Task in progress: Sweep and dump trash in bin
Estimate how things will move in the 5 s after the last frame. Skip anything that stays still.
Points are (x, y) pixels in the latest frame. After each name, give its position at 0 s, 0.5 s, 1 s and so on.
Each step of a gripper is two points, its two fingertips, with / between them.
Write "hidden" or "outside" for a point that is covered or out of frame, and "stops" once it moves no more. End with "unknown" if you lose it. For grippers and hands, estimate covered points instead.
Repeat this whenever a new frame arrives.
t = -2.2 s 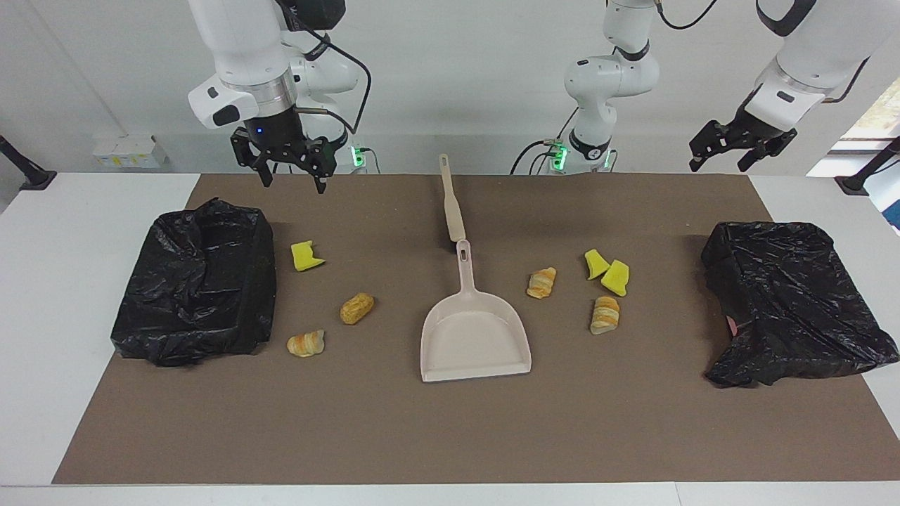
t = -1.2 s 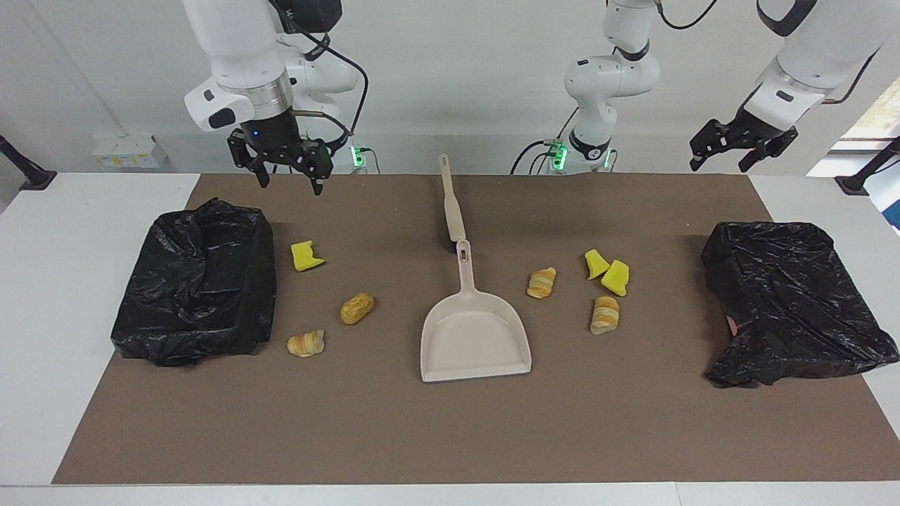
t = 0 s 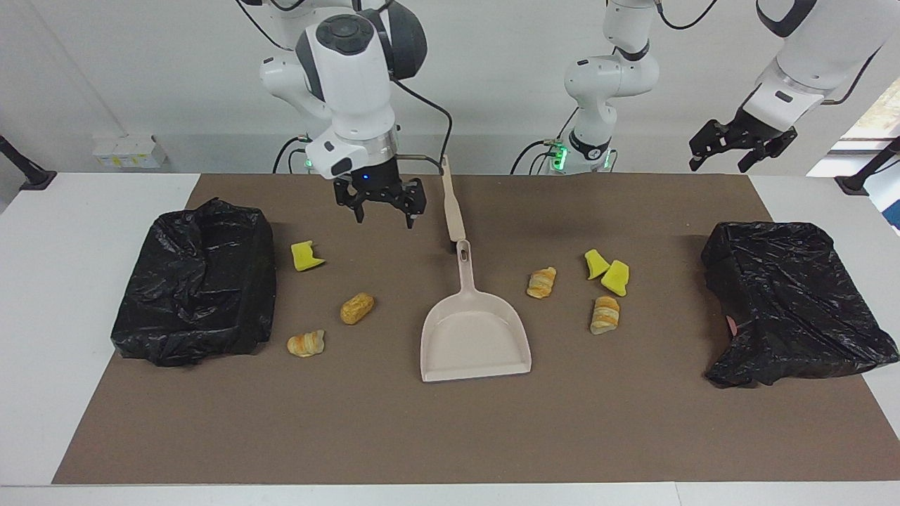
beige dustpan: (474, 330) (474, 330) (474, 330) (474, 330) (463, 333) (474, 328) (466, 317) (463, 306) stops
beige hand brush: (453, 208) hidden hidden hidden hidden (453, 208) (453, 208) (453, 208) (453, 208) (458, 207) (482, 204)
robot's left gripper: (696, 167)/(741, 168) (695, 167)/(740, 168) (693, 167)/(738, 168) (671, 174)/(716, 177) (620, 202)/(663, 208) (570, 208)/(609, 219) (505, 199)/(539, 211) (453, 183)/(486, 192) (438, 187)/(462, 192) (447, 188)/(456, 189) (475, 179)/(484, 179)
robot's right gripper: (364, 221)/(410, 226) (423, 258)/(466, 262) (443, 273)/(482, 275) (448, 276)/(476, 277) (453, 278)/(467, 279) (434, 280)/(447, 275) (410, 291)/(418, 280) stops

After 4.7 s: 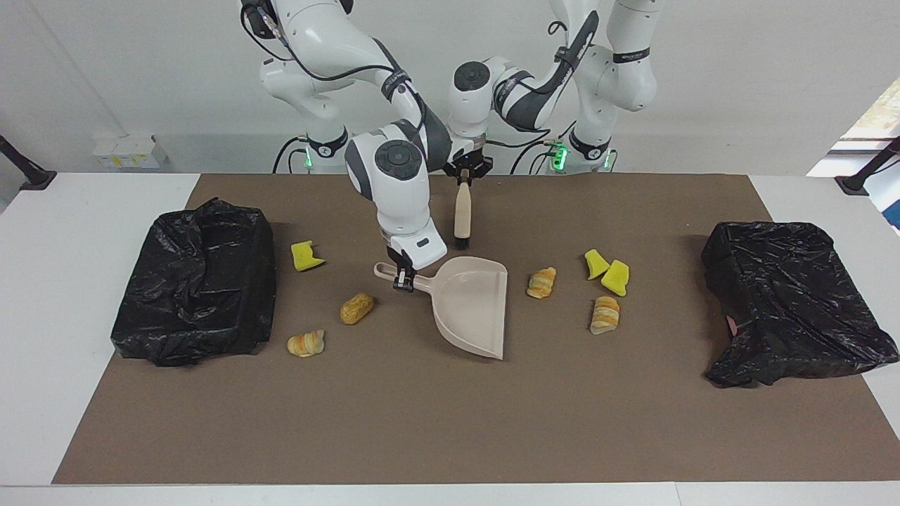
beige dustpan: (463, 302) (463, 302) (460, 291) (459, 281) (464, 281) stops
beige hand brush: (463, 205) (499, 202) (552, 218) (597, 232) (614, 242) (594, 257) (535, 267) (505, 265) (568, 269) (629, 304) (552, 296)
small croissant: (541, 282) (541, 282) (541, 282) (541, 282) (541, 282) (541, 282) (497, 294) (463, 295) stops
striped croissant: (605, 315) (605, 315) (605, 315) (605, 315) (605, 315) (592, 328) (584, 334) (584, 335) (584, 335) (578, 332) (528, 307)
yellow sponge piece: (596, 263) (596, 263) (596, 263) (596, 263) (596, 263) (574, 271) (513, 278) (471, 278) stops
yellow sponge piece: (616, 278) (616, 278) (616, 278) (616, 278) (618, 279) (591, 293) (525, 301) (480, 300) (498, 301) stops
robot's left gripper: (457, 184)/(466, 184) (490, 178)/(499, 177) (536, 195)/(545, 193) (578, 209)/(586, 206) (599, 221)/(607, 218) (581, 239)/(589, 236) (521, 247)/(531, 246) (494, 236)/(504, 237) (562, 239)/(572, 240) (628, 279)/(638, 280) (556, 269)/(566, 273)

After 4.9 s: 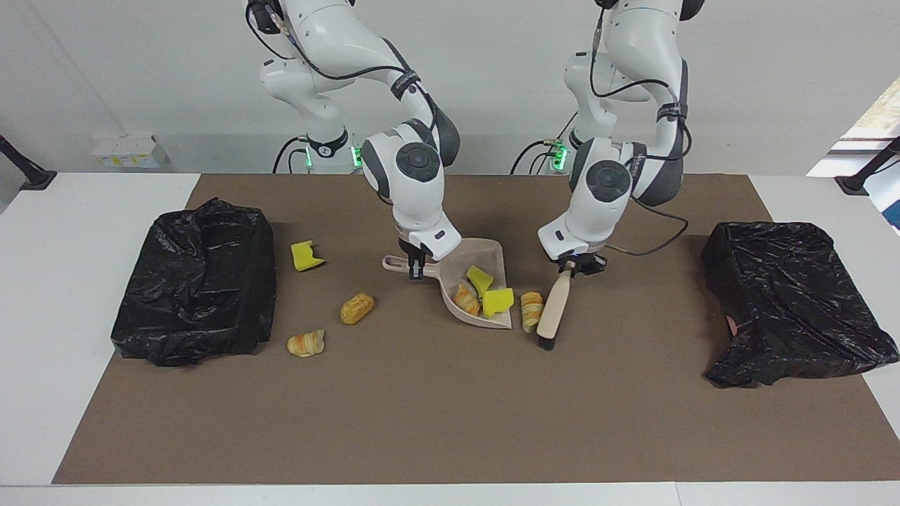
beige dustpan: (468, 280) (467, 280) (464, 284) (419, 292) (353, 288) (265, 269) (194, 250) (164, 241) (151, 239) (132, 219) (190, 235)
beige hand brush: (555, 298) (528, 283) (543, 269) (526, 233) (500, 213) (481, 211) stops
small croissant: (465, 298) (463, 298) (459, 301) (410, 311) (339, 309) (247, 289) (177, 268) (165, 263) (189, 276) (197, 283) (197, 284)
striped croissant: (532, 311) (497, 280) (480, 272) (440, 278) (378, 274) (293, 253) (223, 234) (202, 231) (218, 238) (227, 242) hidden
yellow sponge piece: (478, 278) (461, 275) (452, 277) (406, 282) (338, 276) (248, 257) (180, 238) (168, 235) (193, 244) (205, 250) hidden
yellow sponge piece: (498, 301) (484, 293) (476, 294) (429, 301) (358, 296) (267, 275) (199, 255) (189, 254) (213, 266) (225, 270) hidden
robot's left gripper: (563, 272)/(573, 275) (509, 252)/(518, 256) (540, 244)/(549, 246) (535, 206)/(545, 206) (476, 186)/(485, 186) (469, 190)/(489, 189) (496, 193)/(532, 193) (561, 204)/(600, 204) (644, 218)/(687, 219) (685, 197)/(730, 195) (679, 195)/(724, 194)
robot's right gripper: (416, 279)/(417, 267) (415, 280)/(416, 268) (414, 282)/(415, 270) (367, 290)/(370, 278) (286, 283)/(292, 270) (187, 259)/(195, 247) (117, 237)/(127, 225) (83, 222)/(90, 209) (79, 225)/(83, 211) (47, 184)/(55, 170) (107, 194)/(118, 183)

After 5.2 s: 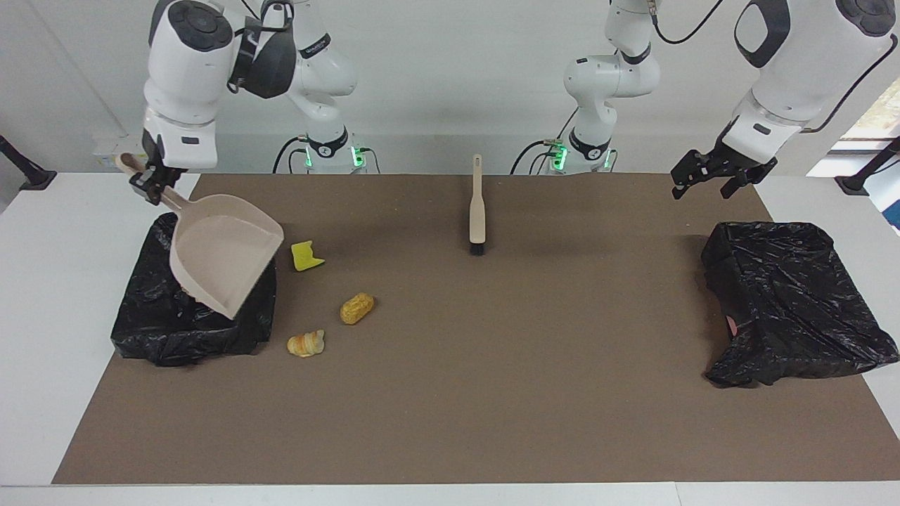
beige dustpan: (221, 247) (345, 283) (423, 319) (482, 341) stops
robot's left gripper: (679, 195)/(724, 194) (683, 199)/(729, 200) (683, 199)/(730, 200) (684, 199)/(731, 200) (684, 199)/(731, 200) (684, 199)/(731, 200) (684, 200)/(731, 201) (646, 220)/(693, 225) (573, 269)/(617, 281) (498, 283)/(538, 293) (461, 281)/(498, 287)
robot's right gripper: (154, 201)/(166, 191) (302, 226)/(316, 220) (403, 256)/(419, 255) (476, 280)/(490, 280) (477, 290)/(491, 290) (465, 287)/(496, 288) (466, 230)/(506, 229) (464, 181)/(502, 182) (460, 181)/(493, 184) (463, 184)/(492, 187) (475, 185)/(484, 186)

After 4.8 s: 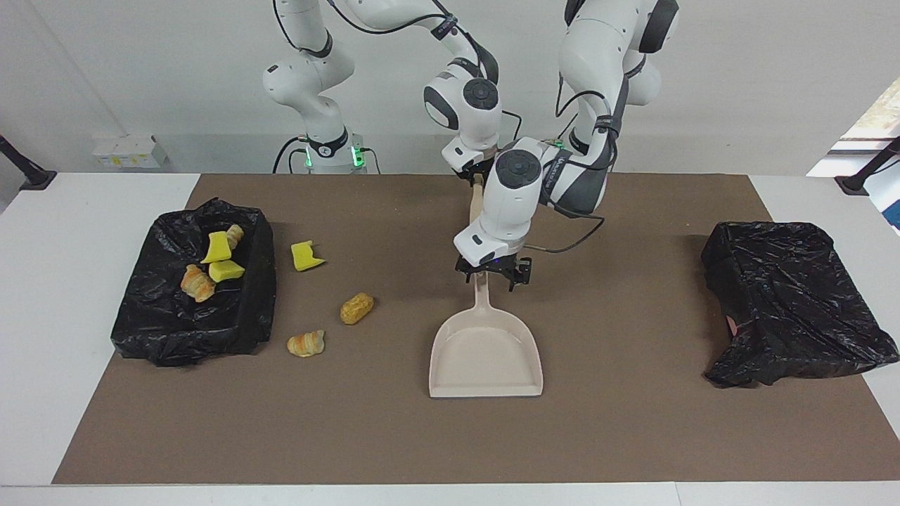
beige dustpan: (485, 347) (485, 347) (501, 358) (514, 344) (505, 304) (479, 286) (475, 285) stops
beige hand brush: (477, 211) (462, 205) (386, 213) (330, 216) (296, 220) (279, 229) (318, 240) (344, 272) (399, 267) (426, 253) (415, 257)
notched yellow sponge piece: (305, 256) (305, 256) (305, 256) (305, 256) (305, 256) (305, 256) (338, 264) (364, 287) (415, 286) (441, 281) (436, 293)
golden bread roll: (357, 308) (357, 308) (357, 308) (357, 308) (357, 308) (357, 308) (357, 308) (364, 318) (403, 324) (411, 325) (411, 325)
robot's left gripper: (470, 281)/(509, 288) (472, 287)/(493, 290) (506, 295)/(519, 299) (563, 299)/(573, 309) (571, 289)/(574, 302) (534, 269)/(537, 280) (529, 264)/(533, 276) stops
robot's right gripper: (473, 185)/(485, 186) (466, 182)/(475, 183) (399, 186)/(407, 189) (337, 185)/(346, 189) (301, 189)/(310, 193) (281, 198)/(291, 200) (316, 207)/(326, 208) (344, 242)/(354, 243) (390, 242)/(400, 241) (417, 223)/(427, 221) (404, 225)/(414, 224)

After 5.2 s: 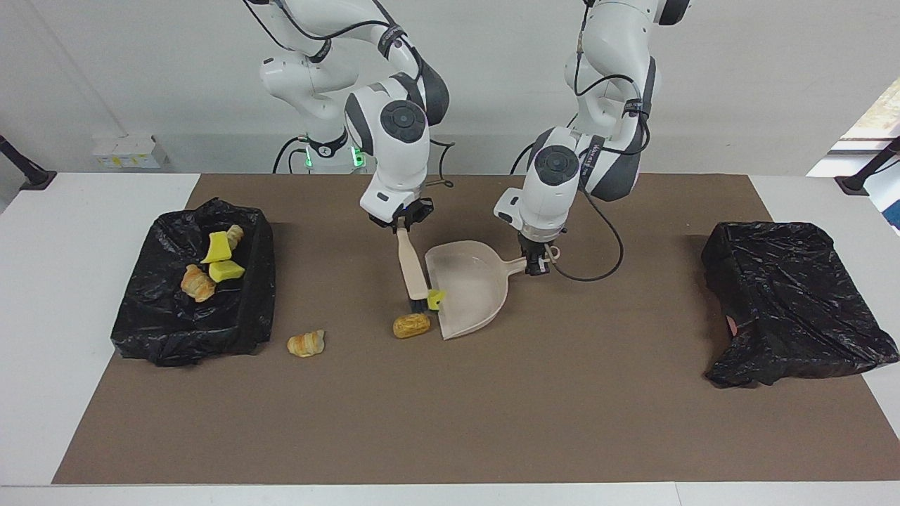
beige hand brush: (409, 260) (355, 288) (292, 329) (290, 336) (366, 312) (427, 283) (433, 270) (389, 275) (406, 265) (436, 253) (432, 238)
notched yellow sponge piece: (433, 298) (416, 299) (416, 299) (416, 299) (416, 299) (462, 284) (483, 272) (484, 273) (484, 273) stops
golden bread roll: (411, 325) (411, 325) (411, 325) (411, 325) (411, 325) (451, 308) (474, 296) (475, 296) (474, 298) stops
pale croissant: (305, 343) (305, 343) (305, 343) (305, 343) (358, 324) (410, 303) (416, 298) (415, 299) (436, 292) (462, 284) (465, 284)
robot's right gripper: (394, 232)/(405, 230) (345, 257)/(356, 257) (294, 292)/(305, 292) (292, 298)/(303, 298) (359, 277)/(370, 276) (424, 247)/(434, 245) (440, 222)/(450, 221) (382, 238)/(393, 237) (385, 242)/(395, 240) (423, 220)/(433, 217) (424, 203)/(434, 202)

